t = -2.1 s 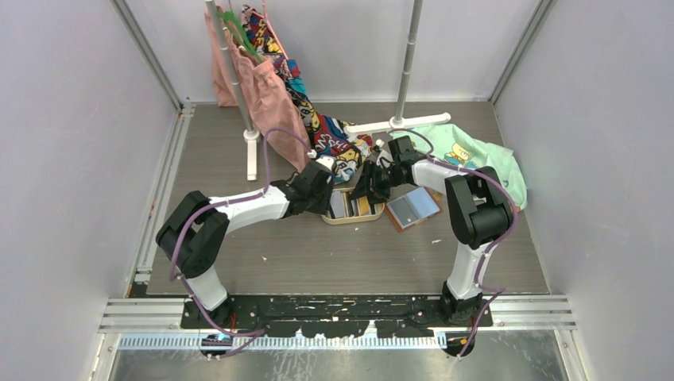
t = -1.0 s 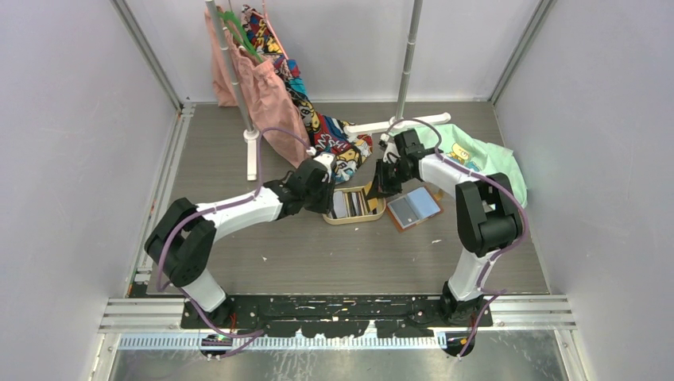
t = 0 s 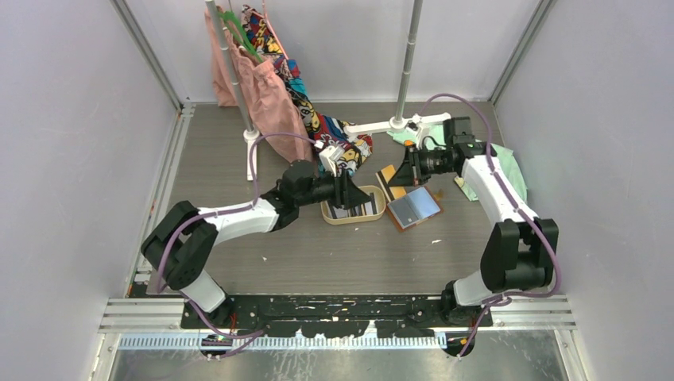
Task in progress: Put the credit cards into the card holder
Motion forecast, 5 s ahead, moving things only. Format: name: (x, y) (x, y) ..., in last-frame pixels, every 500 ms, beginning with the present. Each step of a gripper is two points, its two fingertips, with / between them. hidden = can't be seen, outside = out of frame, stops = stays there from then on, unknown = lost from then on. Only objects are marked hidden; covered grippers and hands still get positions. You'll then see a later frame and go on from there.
orange credit card: (390, 183) (389, 182) (388, 185) (387, 194) (384, 201) (403, 195) (418, 195) (419, 202) (418, 205) (417, 208) (416, 211)
robot's left gripper: (364, 195)/(370, 198) (381, 192)/(384, 196) (393, 195)/(394, 196) (389, 209)/(389, 209) (387, 213)/(387, 213) (376, 208)/(380, 212) (397, 227)/(403, 231) (394, 223)/(401, 226) (389, 221)/(399, 224) stops
robot's right gripper: (388, 184)/(388, 184) (388, 184)/(388, 184) (387, 183)/(387, 182) (389, 188)/(392, 182) (389, 191)/(389, 188) (406, 182)/(406, 182) (420, 191)/(420, 191) (421, 191)/(421, 191) (420, 195)/(420, 195) (417, 199)/(417, 199) (418, 202)/(418, 202)

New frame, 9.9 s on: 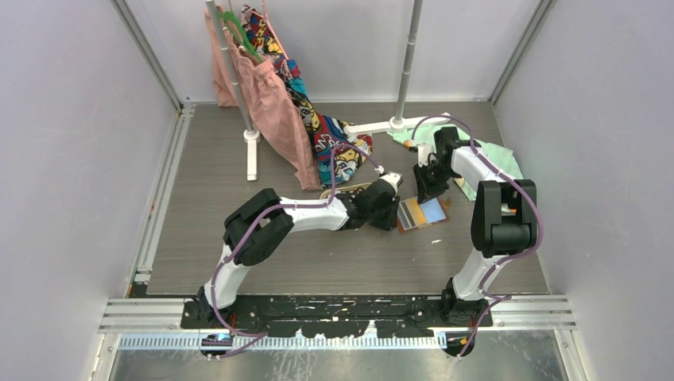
robot's left gripper: (391, 222)/(396, 224) (394, 221)/(399, 223) (396, 220)/(401, 222) (395, 223)/(400, 225) (389, 219)/(394, 223) (336, 200)/(357, 214) (301, 204)/(323, 210) (301, 213)/(321, 217) (305, 212)/(325, 216) stops
robot's right gripper: (420, 202)/(421, 202) (423, 209)/(423, 209) (412, 212)/(412, 212) (420, 204)/(420, 204) (419, 207)/(420, 207) (409, 179)/(423, 167) (346, 190)/(353, 186) (340, 199)/(347, 198) (341, 204)/(346, 202) (341, 207)/(345, 206) (340, 209)/(342, 209)

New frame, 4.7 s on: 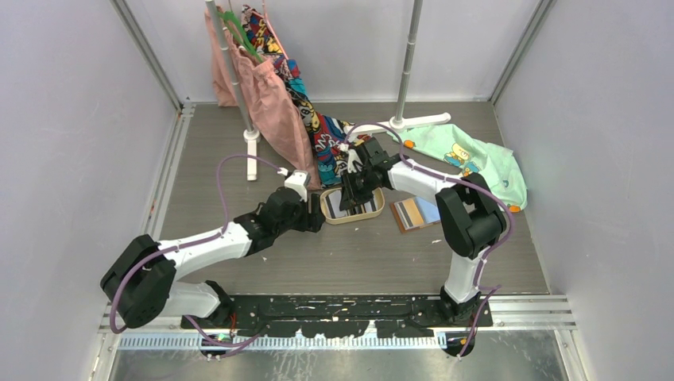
robot's right gripper: (341, 209)/(343, 209) (339, 209)/(341, 209) (331, 207)/(336, 207) (329, 208)/(335, 208) (337, 202)/(339, 203) (336, 200)/(339, 202) (337, 200)/(341, 202) (344, 201)/(344, 201) (347, 199)/(351, 200) (351, 196)/(351, 196) (357, 190)/(357, 190)

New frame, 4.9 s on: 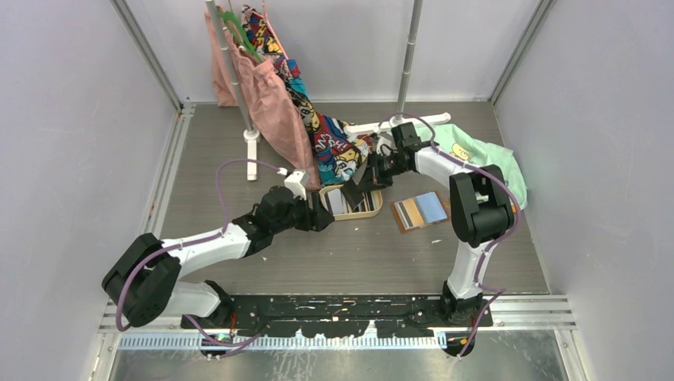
black credit card: (353, 193) (344, 196) (336, 200) stops
robot's right gripper: (357, 191)/(357, 191) (350, 194)/(350, 194) (330, 205)/(337, 205) (352, 196)/(364, 193) (352, 201)/(366, 198) (354, 191)/(361, 194) (354, 195)/(364, 195) (354, 198)/(365, 198) (347, 195)/(354, 197) (340, 199)/(347, 202) (341, 201)/(347, 203)

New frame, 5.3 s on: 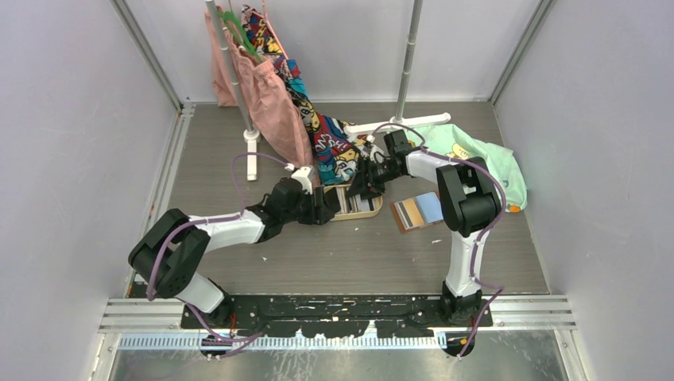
white credit card with black stripe: (362, 200) (364, 200) (366, 199) (366, 198) (368, 196) (372, 190) (361, 189) (355, 189) (348, 194) (340, 199) (336, 206)
robot's left gripper: (320, 212)/(333, 213) (320, 210)/(333, 212) (320, 209)/(333, 210) (320, 209)/(333, 210) (320, 208)/(333, 210) (323, 205)/(336, 208) (333, 196)/(343, 200) (344, 189)/(348, 190) (348, 187)/(348, 187) (338, 197)/(338, 197) (333, 203)/(333, 203)
robot's right gripper: (346, 196)/(353, 199) (355, 196)/(360, 198) (359, 195)/(364, 197) (361, 195)/(365, 196) (366, 194)/(366, 194) (373, 186)/(373, 186) (361, 184)/(361, 184) (357, 184)/(357, 184) (357, 192)/(359, 190) (402, 208)/(410, 191) (420, 206)/(421, 203)

